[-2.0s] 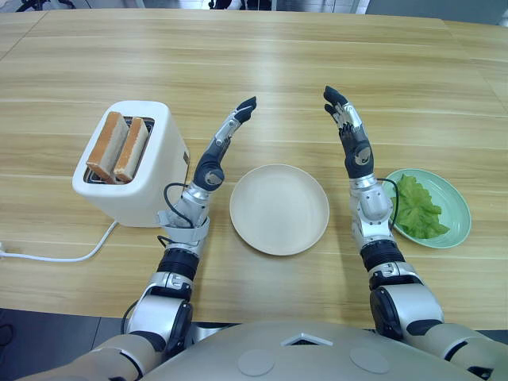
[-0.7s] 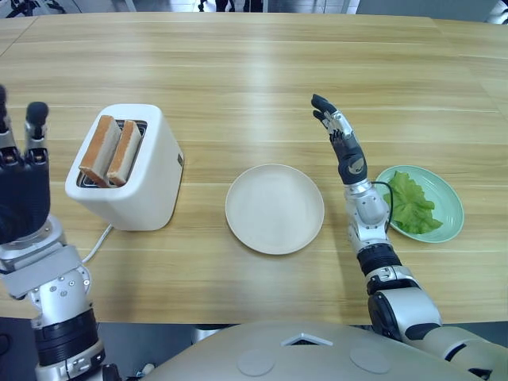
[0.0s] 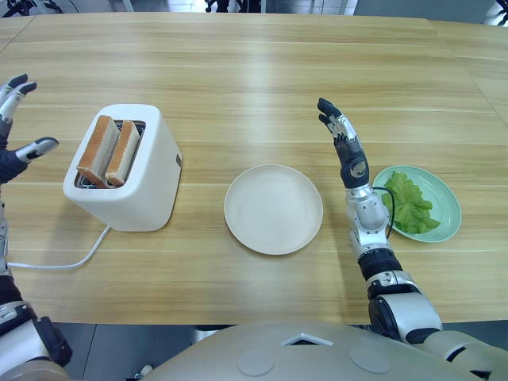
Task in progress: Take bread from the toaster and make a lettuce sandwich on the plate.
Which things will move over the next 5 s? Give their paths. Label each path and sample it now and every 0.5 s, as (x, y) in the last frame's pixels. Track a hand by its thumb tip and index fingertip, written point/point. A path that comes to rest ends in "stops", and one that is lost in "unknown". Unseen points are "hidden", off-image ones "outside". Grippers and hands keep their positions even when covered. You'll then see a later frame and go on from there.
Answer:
slice of white bread: (102, 156) (102, 156) (102, 156) (102, 156) (102, 156) (103, 152) (103, 148) (101, 139) (93, 128) (83, 123) (82, 108)
left robot hand: (57, 142)/(27, 76) (68, 152)/(33, 105) (87, 166)/(64, 120) (100, 170)/(82, 124) (105, 170)/(88, 123) (107, 166)/(92, 124) (103, 160)/(90, 120) (92, 145)/(84, 112) (71, 128)/(66, 106) (55, 108)/(56, 91) (40, 89)/(47, 71)
right robot hand: (336, 141)/(319, 98) (337, 141)/(321, 98) (338, 141)/(321, 99) (338, 143)/(321, 101) (337, 144)/(321, 102) (338, 144)/(321, 102) (338, 144)/(321, 102) (338, 144)/(321, 103) (337, 144)/(320, 103) (338, 144)/(323, 102) (344, 142)/(329, 100)

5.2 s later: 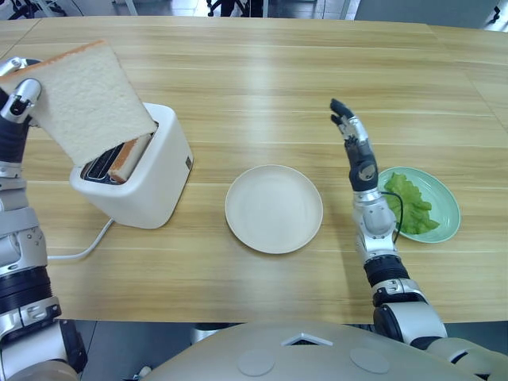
slice of white bread: (82, 102) (188, 137) (273, 170) (272, 190) (270, 196) (272, 202) (271, 203) (270, 202) (266, 198) (263, 194) (263, 194)
green lettuce leaf: (408, 204) (408, 204) (408, 204) (408, 203) (411, 204) (408, 195) (362, 186) (312, 180) (287, 189) (265, 194) (260, 189)
beige round plate: (274, 210) (274, 210) (274, 210) (274, 210) (275, 210) (275, 210) (275, 210) (273, 208) (268, 205) (265, 202) (266, 201)
mint green plate: (416, 204) (416, 204) (417, 204) (420, 204) (426, 210) (428, 210) (427, 208) (425, 207) (421, 204) (417, 202) (417, 202)
left robot hand: (33, 82)/(43, 63) (161, 115)/(169, 102) (264, 147)/(271, 138) (267, 165)/(274, 157) (263, 162)/(273, 151) (263, 161)/(276, 150) (235, 157)/(259, 128) (195, 150)/(225, 102) (134, 135)/(147, 78) (93, 128)/(90, 69) (122, 154)/(111, 111)
right robot hand: (347, 141)/(332, 99) (367, 168)/(378, 129) (382, 192)/(414, 158) (381, 206)/(409, 177) (393, 201)/(410, 170) (392, 188)/(410, 153) (352, 183)/(364, 142) (305, 184)/(310, 139) (272, 196)/(272, 154) (246, 209)/(242, 167) (249, 223)/(247, 169)

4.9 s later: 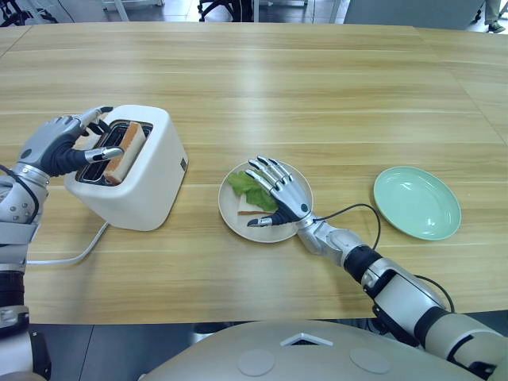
slice of white bread: (127, 157) (125, 157) (126, 157) (125, 157) (123, 157) (127, 152) (125, 142) (119, 132) (114, 122) (142, 122) (195, 129)
left robot hand: (123, 152)/(113, 109) (119, 163)/(106, 122) (125, 171)/(115, 129) (125, 174)/(118, 138) (117, 169)/(110, 151) (119, 157)/(113, 140) (117, 133)/(107, 118) (105, 117)/(96, 105) (93, 101)/(84, 92) (121, 96)/(114, 87) (176, 99)/(173, 89)
right robot hand: (248, 224)/(246, 171) (252, 217)/(253, 160) (254, 214)/(257, 157) (255, 213)/(259, 155) (254, 213)/(258, 155) (254, 213)/(258, 156) (253, 213)/(256, 156) (255, 214)/(258, 157) (256, 215)/(260, 159) (271, 207)/(281, 150) (295, 191)/(315, 135)

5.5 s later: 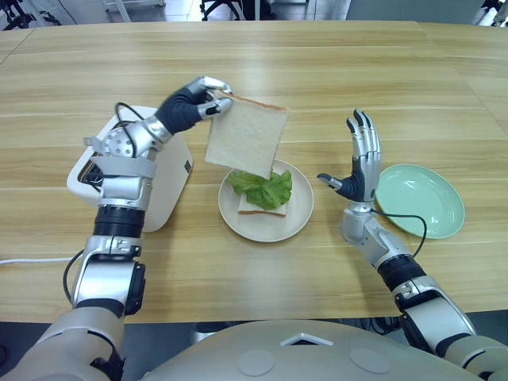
slice of white bread: (263, 194) (263, 194) (263, 194) (264, 195) (267, 197) (267, 198) (267, 198) (266, 198) (266, 197) (267, 196) (286, 199)
slice of white bread: (247, 136) (266, 162) (269, 174) (267, 182) (270, 189) (272, 192) (272, 192) (273, 193) (273, 192) (273, 191) (293, 194)
green lettuce leaf: (261, 189) (261, 189) (261, 188) (261, 188) (262, 190) (262, 191) (260, 191) (258, 191) (257, 190) (258, 189) (280, 187)
beige round plate: (266, 201) (266, 201) (267, 200) (268, 200) (269, 202) (270, 203) (269, 203) (268, 203) (269, 202) (270, 202) (290, 203)
left robot hand: (232, 102)/(231, 90) (256, 132)/(254, 125) (257, 149)/(254, 144) (255, 161)/(251, 155) (260, 167)/(256, 160) (262, 166)/(260, 150) (261, 157)/(264, 122) (260, 149)/(269, 93) (252, 188)/(261, 146) (239, 258)/(246, 253) (247, 255)/(252, 255)
right robot hand: (318, 176)/(348, 119) (313, 184)/(341, 129) (290, 205)/(309, 150) (265, 228)/(271, 175) (264, 236)/(265, 187) (269, 238)/(269, 188) (274, 234)/(275, 181) (279, 230)/(282, 174) (280, 237)/(281, 198) (279, 252)/(275, 244) (270, 248)/(265, 244)

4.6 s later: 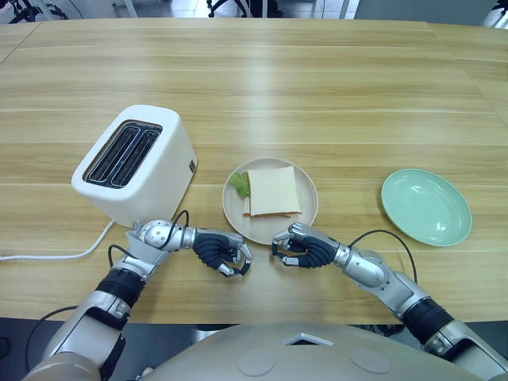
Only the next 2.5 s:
slice of white bread: (267, 196) (291, 199) (299, 201) (302, 203) (304, 205) (290, 177)
slice of white bread: (273, 191) (298, 194) (307, 194) (311, 196) (314, 198) (298, 169)
green lettuce leaf: (258, 189) (285, 187) (296, 186) (300, 187) (302, 189) (287, 164)
beige round plate: (270, 202) (295, 203) (302, 205) (305, 206) (307, 208) (293, 179)
white toaster: (136, 167) (141, 168) (142, 168) (144, 168) stops
mint green plate: (426, 207) (425, 210) (427, 210) (431, 213) (434, 216) (433, 217)
left robot hand: (237, 272)/(243, 274) (249, 251)/(255, 250) (251, 242)/(256, 241) (253, 245)/(259, 244) (256, 251)/(261, 250) (258, 251)/(264, 250)
right robot hand: (279, 255)/(274, 253) (268, 247)/(263, 241) (268, 235)/(262, 229) (294, 252)/(288, 247) (326, 276)/(321, 273) (324, 229)/(320, 223)

